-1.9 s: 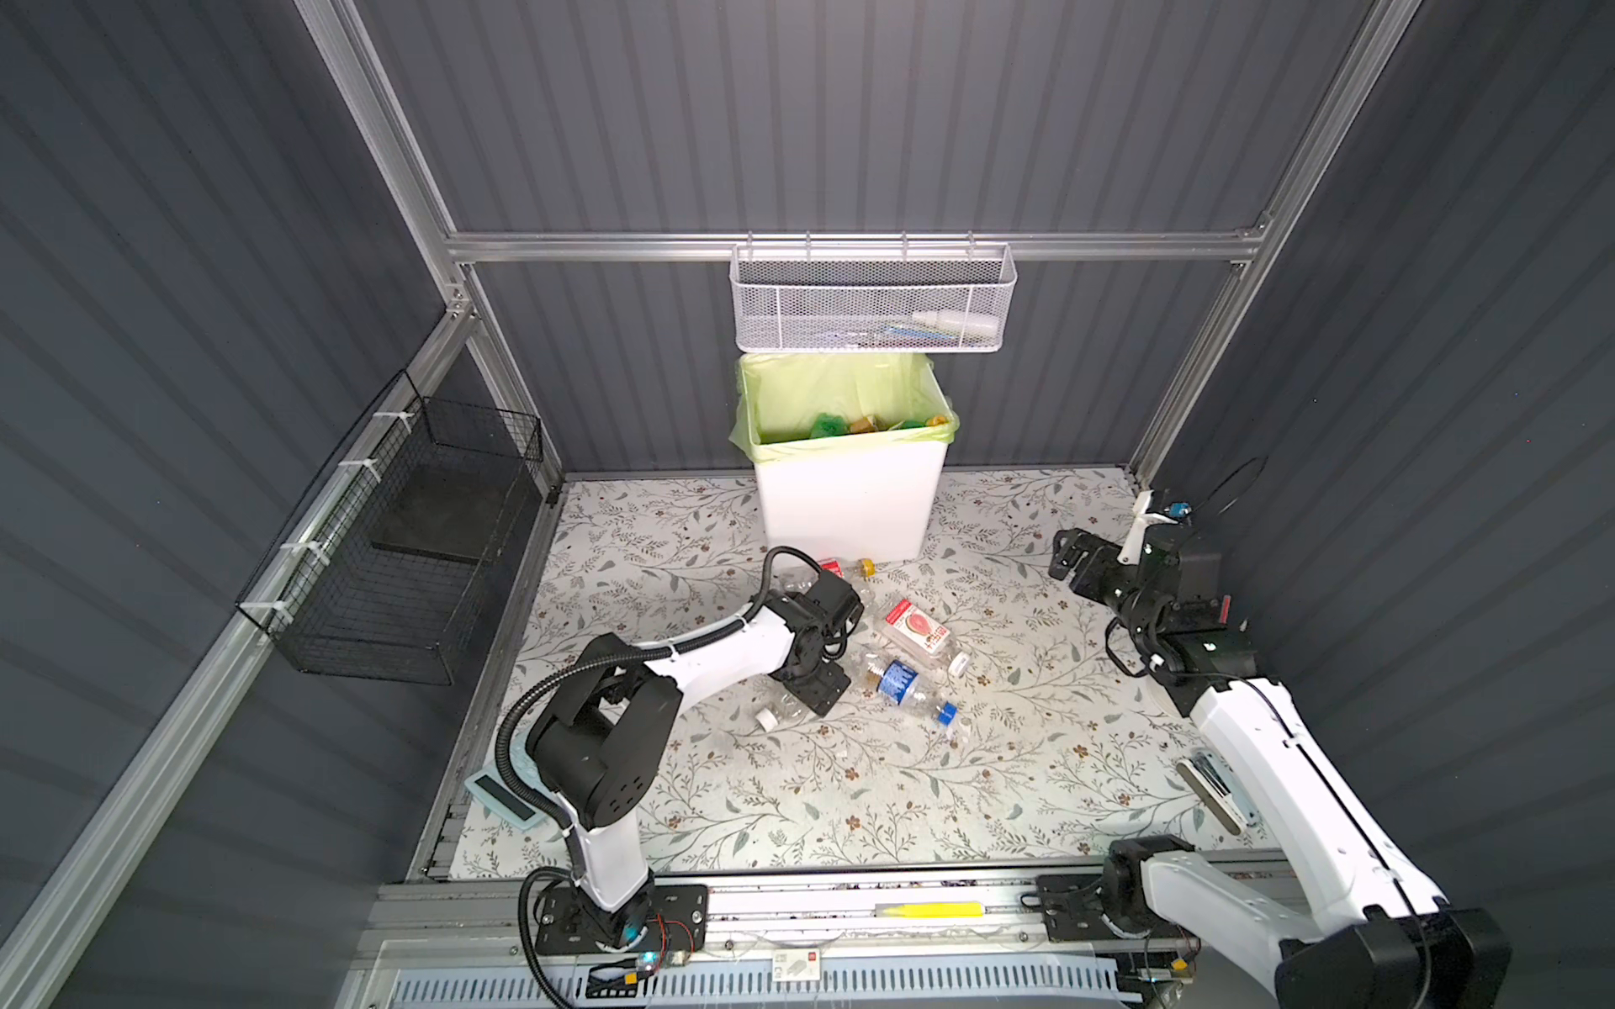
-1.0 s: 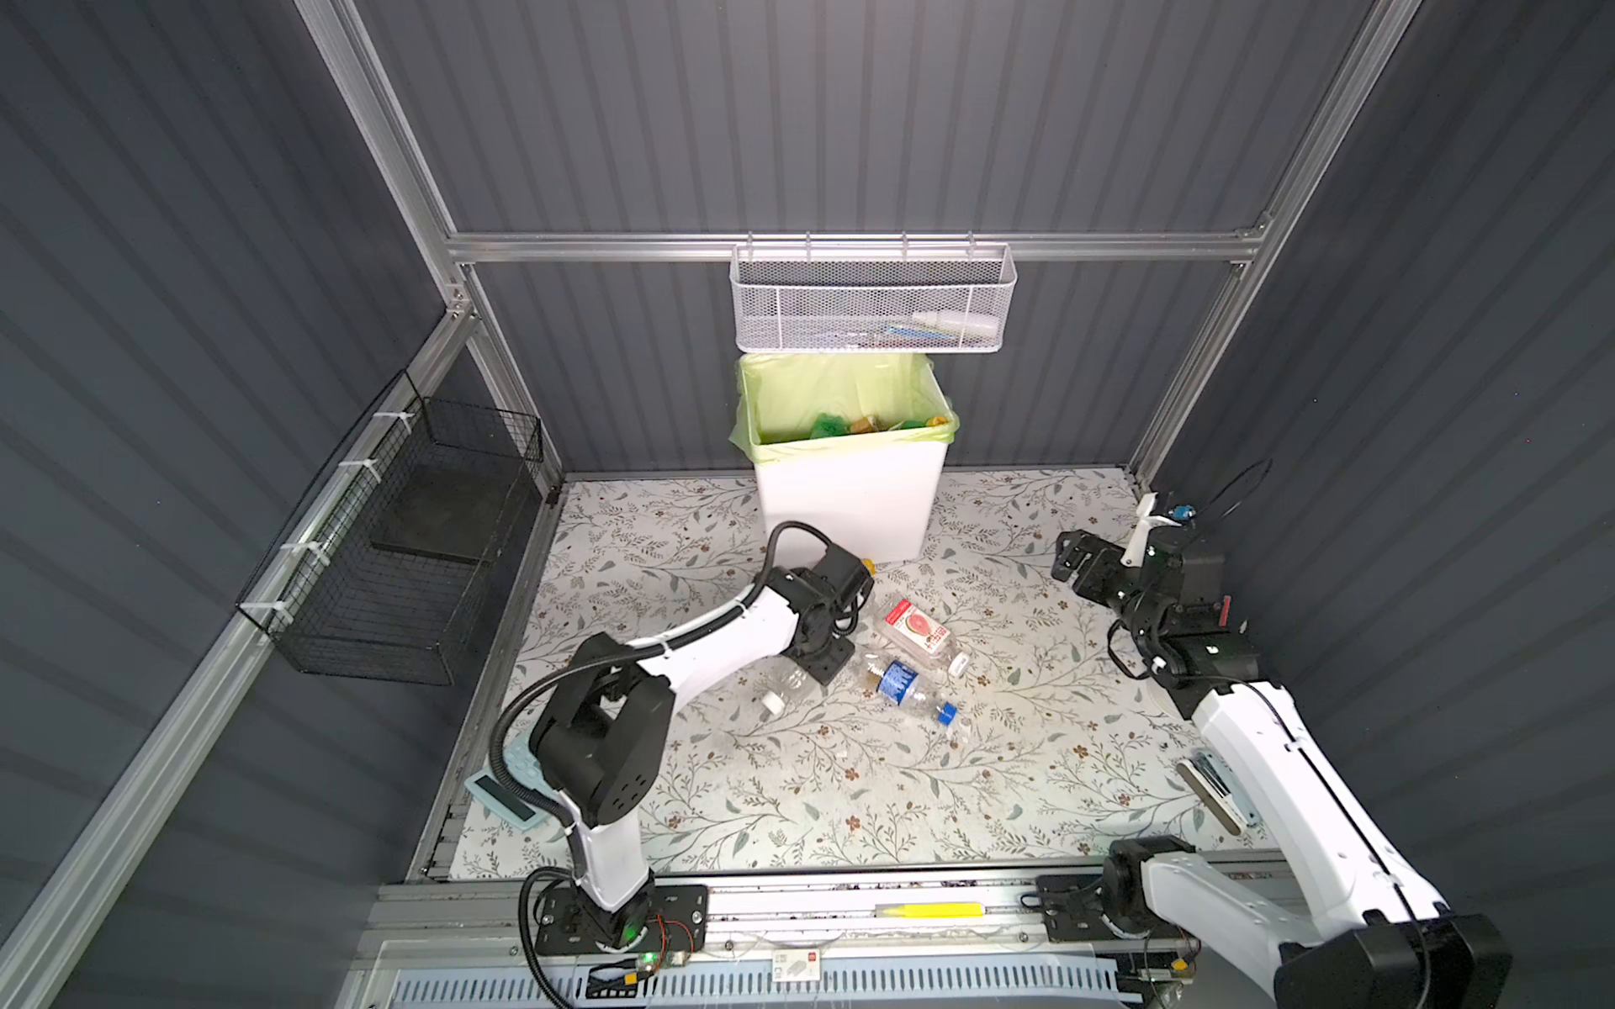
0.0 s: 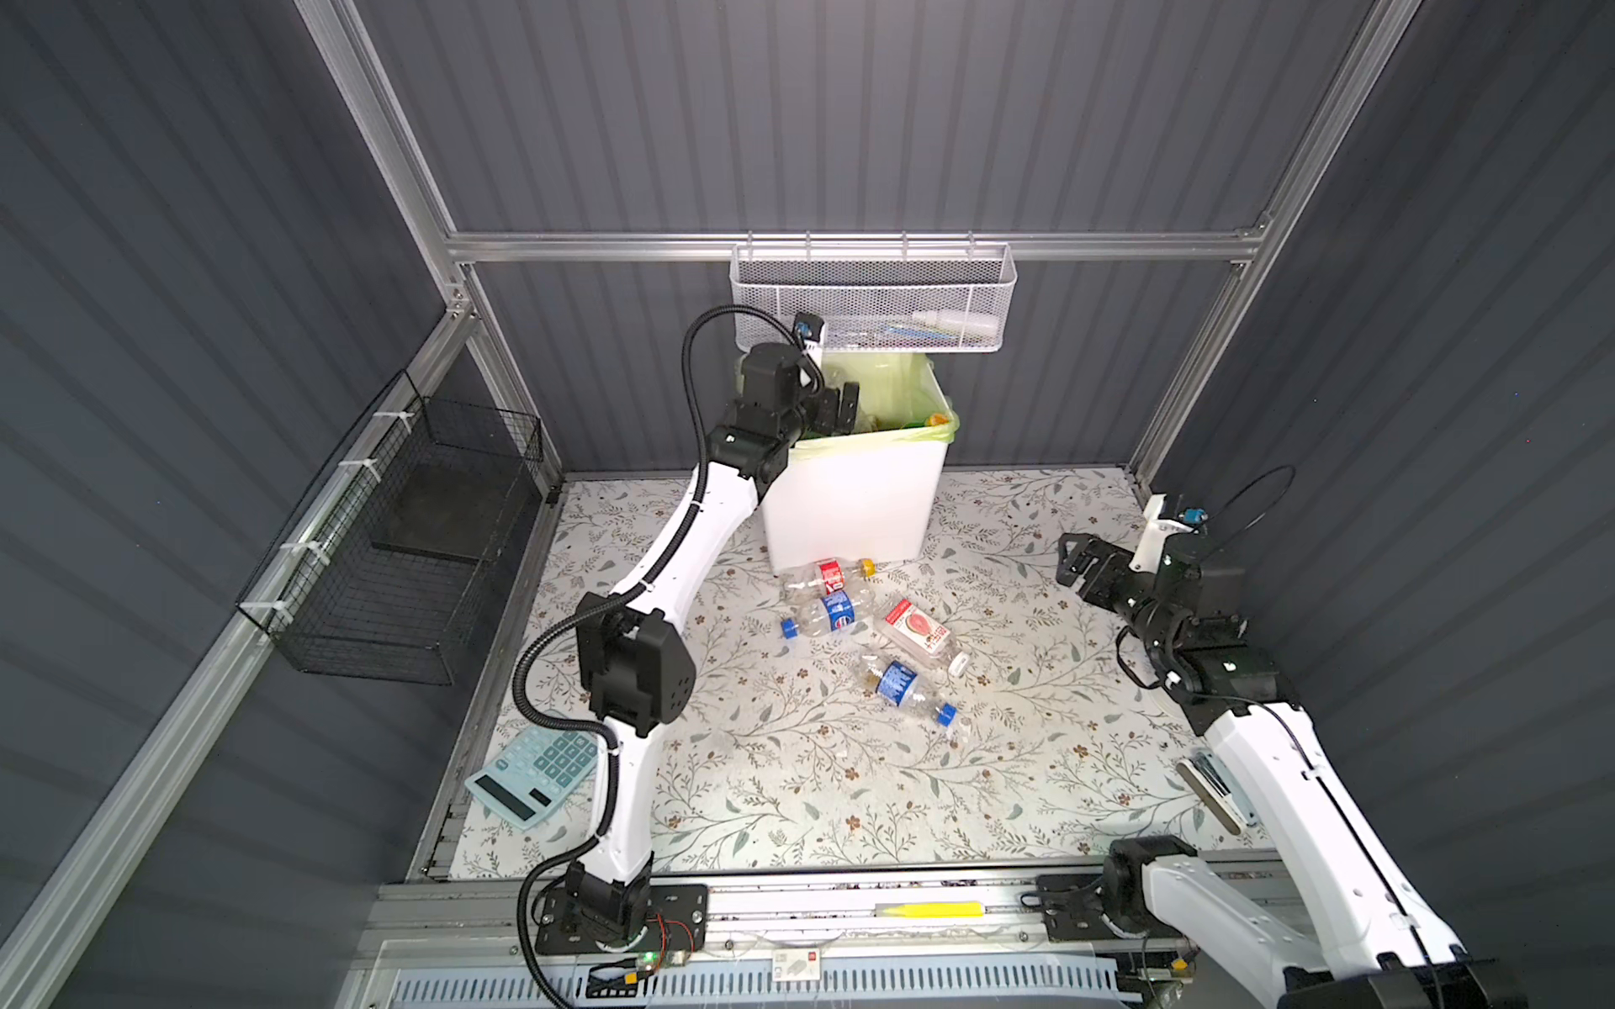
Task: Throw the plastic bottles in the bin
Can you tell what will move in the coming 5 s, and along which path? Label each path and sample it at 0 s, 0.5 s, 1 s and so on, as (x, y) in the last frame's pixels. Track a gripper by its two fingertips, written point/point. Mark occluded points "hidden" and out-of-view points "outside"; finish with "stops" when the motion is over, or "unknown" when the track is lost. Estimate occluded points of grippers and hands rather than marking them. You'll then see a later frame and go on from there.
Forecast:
blue-label bottle with blue cap: (908, 689) (908, 689) (908, 689) (907, 689) (900, 688) (891, 597) (915, 381) (907, 318) (847, 417) stops
robot's left gripper: (792, 363)/(852, 379) (710, 305)/(794, 321) (687, 459)/(758, 466) (656, 518)/(726, 519) (650, 543)/(720, 541) (649, 550)/(719, 548) (674, 566)/(739, 569) (691, 574)/(753, 579) (734, 576)/(794, 597) (725, 579)/(786, 597) (707, 590)/(769, 602)
robot's right gripper: (1062, 539)/(1123, 559) (964, 582)/(1026, 575) (876, 677)/(925, 646) (871, 702)/(910, 669) (873, 700)/(900, 673) (852, 632)/(874, 611) (1007, 299)/(1055, 283) (839, 348)/(890, 341) (940, 366)/(1011, 350) (912, 610)/(966, 586) (896, 642)/(940, 614)

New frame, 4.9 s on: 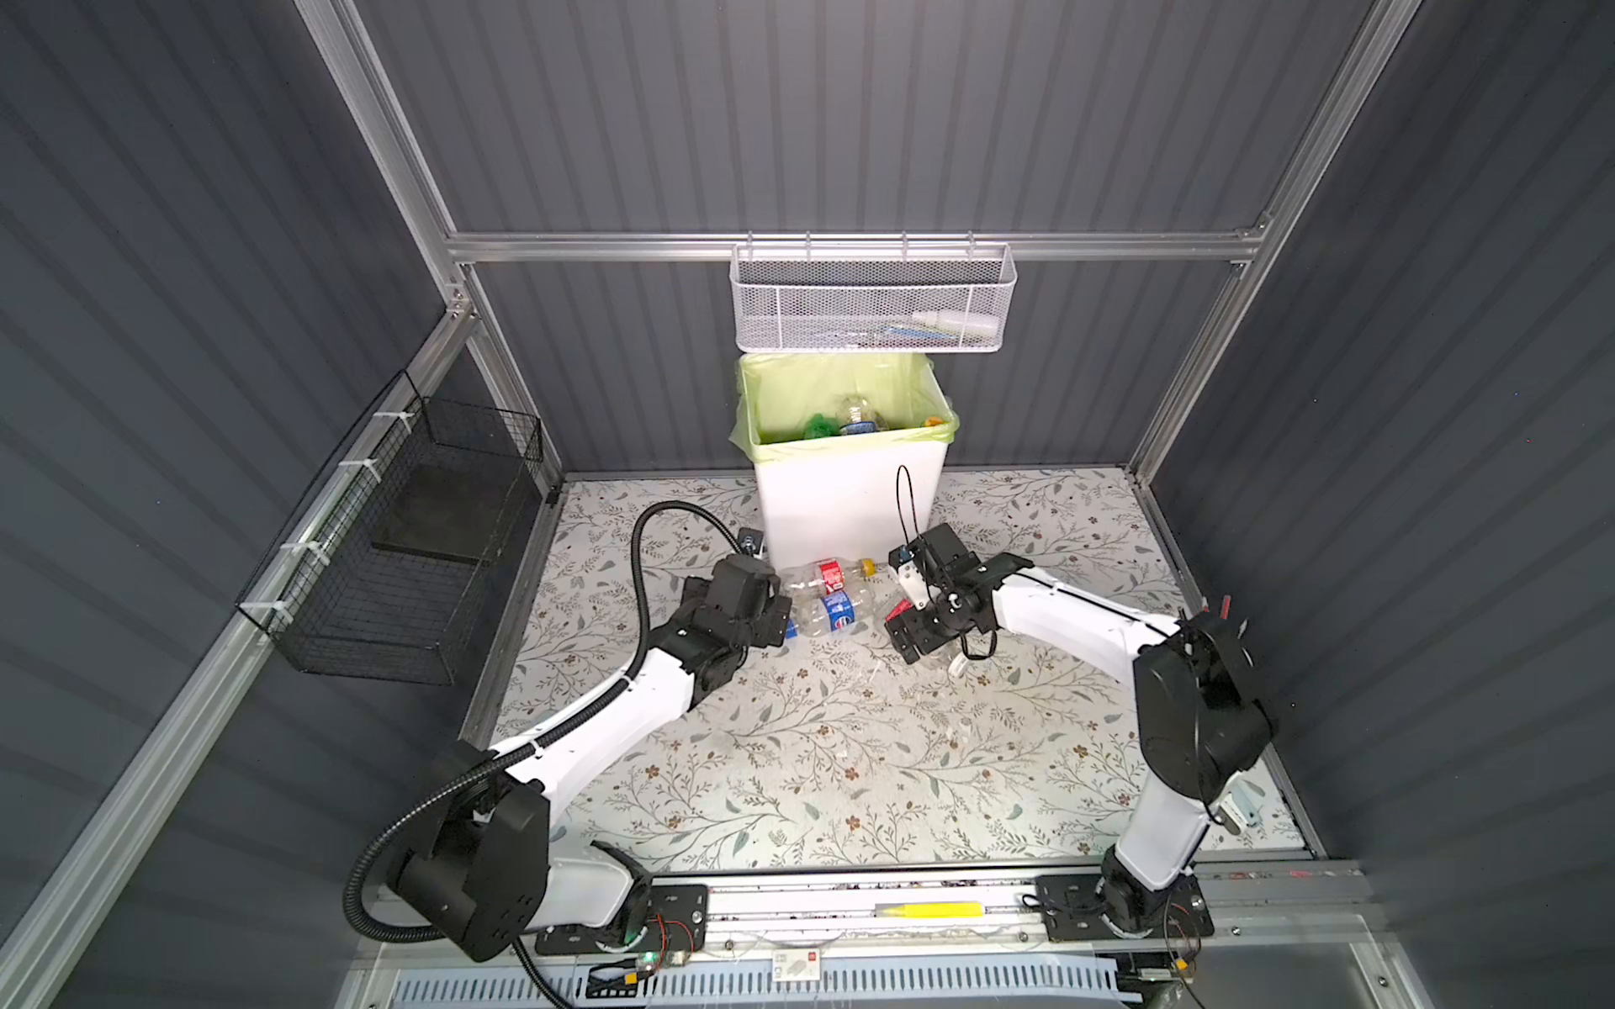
red-label bottle with white cap: (921, 631) (921, 631) (918, 631) (918, 480) (916, 281) (843, 413) (835, 426) stops
blue-label bottle with blue cap: (828, 613) (828, 613) (828, 613) (828, 613) (828, 613) (828, 613) hidden (830, 617) (835, 631) (836, 562) (807, 361)
robot's left gripper: (709, 586)/(772, 598) (706, 591)/(769, 603) (706, 592)/(769, 604) (712, 599)/(772, 612) (723, 600)/(782, 614) (738, 595)/(797, 612) (802, 574)/(849, 609) (833, 586)/(867, 619) (839, 613)/(860, 634) (854, 568)/(871, 584) (769, 333)/(803, 350)
robot's right gripper: (897, 642)/(942, 615) (894, 642)/(931, 614) (898, 639)/(924, 620) (927, 435)/(967, 414) (905, 256)/(944, 247) (868, 349)/(931, 338) (964, 427)/(1030, 422) (1028, 522)/(1092, 535) stops

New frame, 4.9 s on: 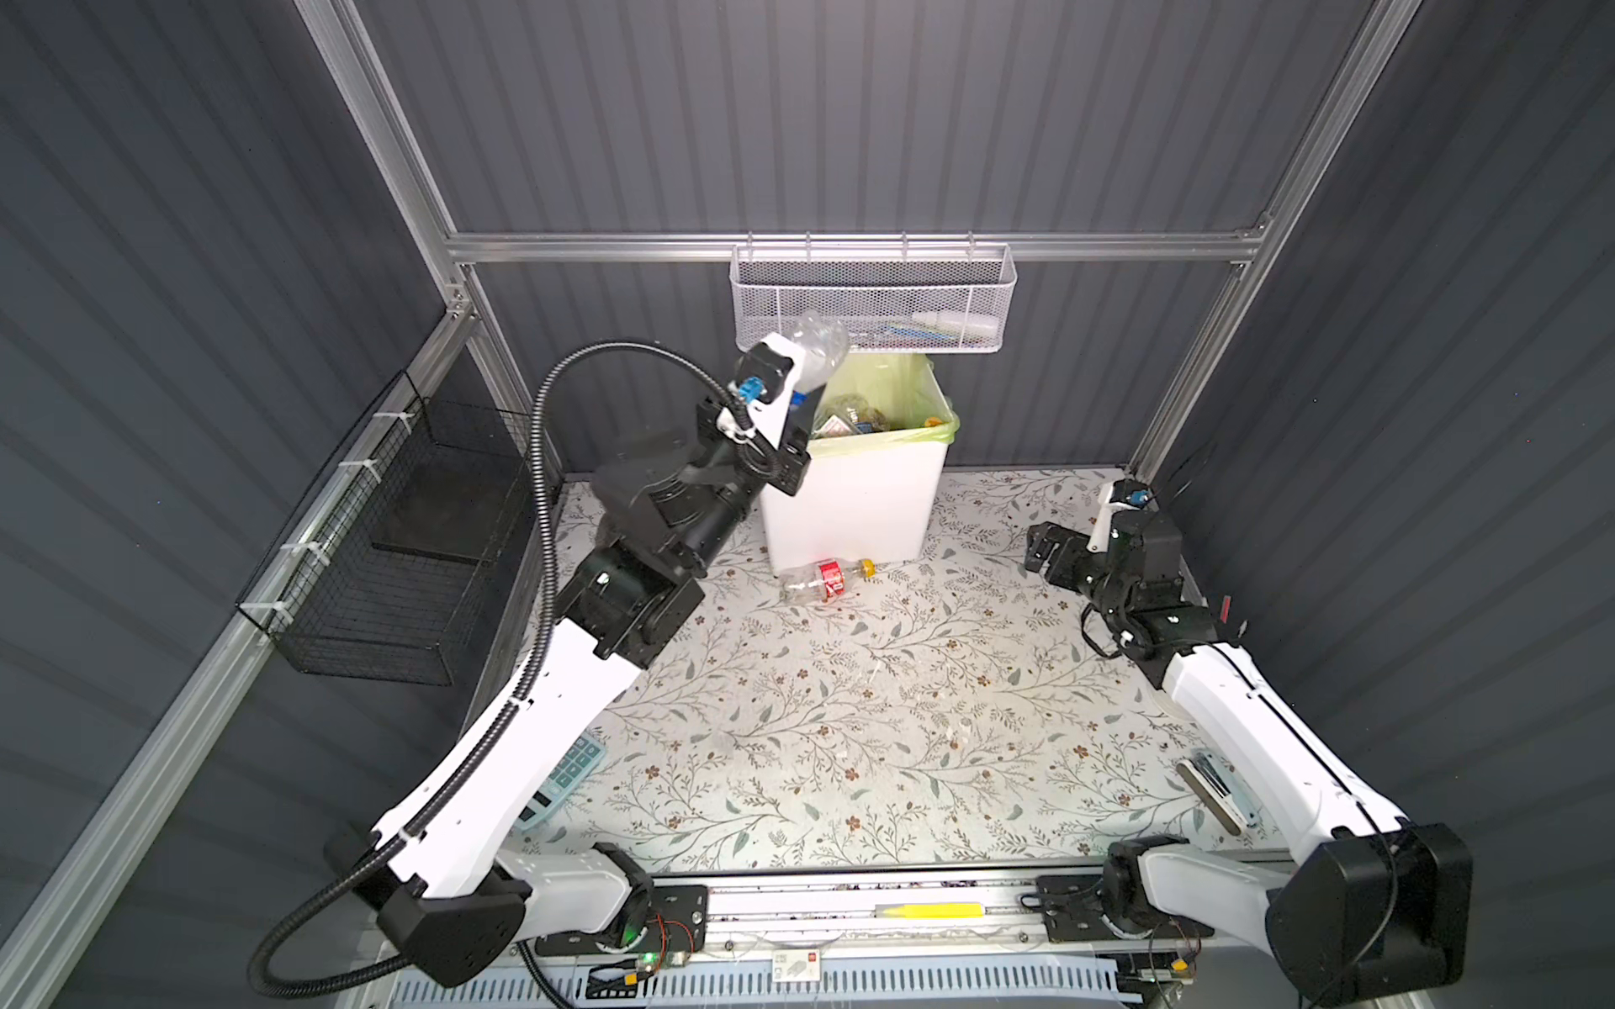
blue-label bottle with blue cap: (807, 361) hidden (775, 419) (775, 419) (775, 419) (775, 419) (775, 419) (775, 419) (775, 419) hidden hidden
red-label bottle with yellow cap: (828, 580) (828, 580) (828, 580) hidden hidden hidden hidden hidden (795, 277) (799, 329) (805, 399)
robot's left gripper: (788, 365)/(819, 383) (771, 321)/(818, 335) (726, 304)/(807, 327) (820, 541)/(865, 585) (812, 566)/(841, 613) (813, 562)/(833, 606) (821, 574)/(837, 612) (831, 590)/(848, 619) (793, 337)/(842, 370) (803, 355)/(862, 382) (748, 299)/(827, 325)
robot's right gripper: (1032, 529)/(1092, 546) (1040, 525)/(1100, 542) (1036, 534)/(1095, 552) (1027, 545)/(1082, 566) (1030, 554)/(1084, 575) (1031, 555)/(1086, 577) (1031, 555)/(1086, 577) (1029, 557)/(1082, 579) (1028, 557)/(1081, 579) (1036, 553)/(1091, 574) (1044, 554)/(1099, 576)

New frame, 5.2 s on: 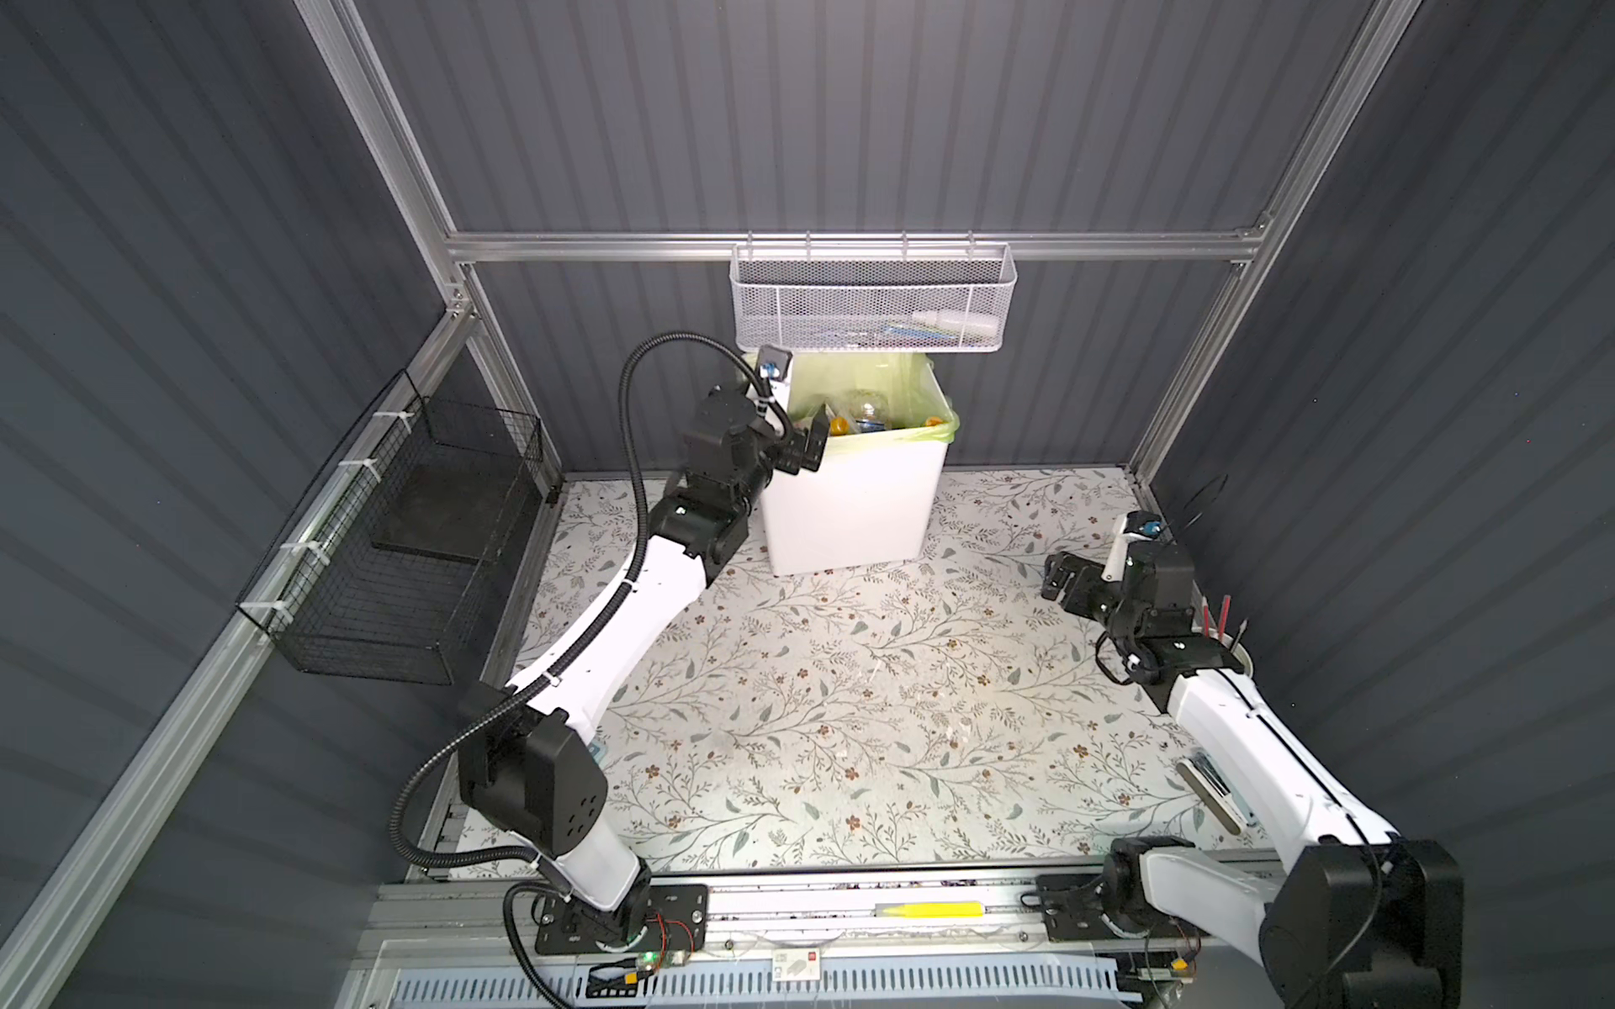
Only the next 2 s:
robot's left gripper: (746, 382)/(816, 404) (632, 548)/(698, 550) (602, 618)/(665, 609) (613, 624)/(671, 618) (617, 616)/(676, 611)
robot's right gripper: (1051, 559)/(1111, 575) (1058, 595)/(1123, 599) stops

